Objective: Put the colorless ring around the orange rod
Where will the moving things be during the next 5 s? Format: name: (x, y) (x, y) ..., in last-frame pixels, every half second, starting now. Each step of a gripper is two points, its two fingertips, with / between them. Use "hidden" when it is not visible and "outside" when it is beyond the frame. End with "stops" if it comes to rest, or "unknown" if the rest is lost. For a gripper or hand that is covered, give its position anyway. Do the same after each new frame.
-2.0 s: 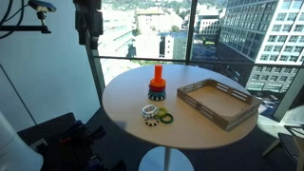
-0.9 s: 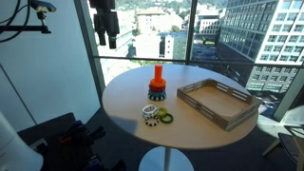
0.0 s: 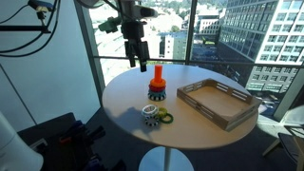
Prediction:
clear ring with beads: (150, 112) (150, 112) (150, 112) (150, 112) (150, 112) (150, 112) (150, 112) (150, 112) (150, 111) (149, 106) (146, 95)
gripper: (143, 72)/(134, 68) (145, 74)/(135, 70) (148, 83)/(139, 77) (155, 95)/(146, 88) (159, 106)/(151, 98) (161, 112)/(153, 105) (160, 116)/(151, 109) (159, 120)/(152, 113) (156, 119)/(154, 116) (154, 114)/(152, 112) (151, 102)/(149, 99)

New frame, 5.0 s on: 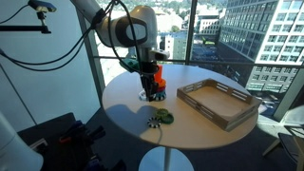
clear ring with beads: (146, 95) (144, 82) (145, 73) (148, 66) (150, 58) (151, 57) (152, 58) (153, 58) (155, 59) (157, 60) (159, 63)
gripper: (151, 102)/(149, 99) (149, 87)/(147, 85) (150, 74)/(147, 72) (154, 65)/(151, 63) (156, 62)/(153, 60) (156, 61)/(153, 59) (156, 62)/(153, 60) (158, 62)/(156, 60) (159, 62)/(156, 60) (162, 64)/(159, 62) (163, 67)/(161, 65)

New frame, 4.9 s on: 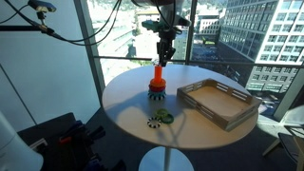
gripper: (163, 67)/(161, 65) (162, 68)/(160, 66) (162, 68)/(159, 66) (163, 69)/(156, 63) (164, 67)/(156, 61) (165, 64)/(157, 59) (167, 62)/(159, 56) (162, 61)/(154, 55) (158, 60)/(151, 54) stops

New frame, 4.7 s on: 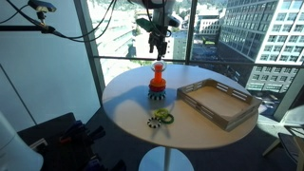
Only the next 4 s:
clear ring with beads: (158, 67) (158, 67) (158, 67) (158, 68) (158, 72) (158, 76) stops
gripper: (158, 60)/(151, 53) (159, 61)/(152, 54) (158, 62)/(151, 55) (157, 62)/(150, 55) (156, 60)/(149, 54) (155, 57)/(147, 52) (148, 48)/(139, 44) (137, 34)/(128, 32) (136, 26)/(127, 25)

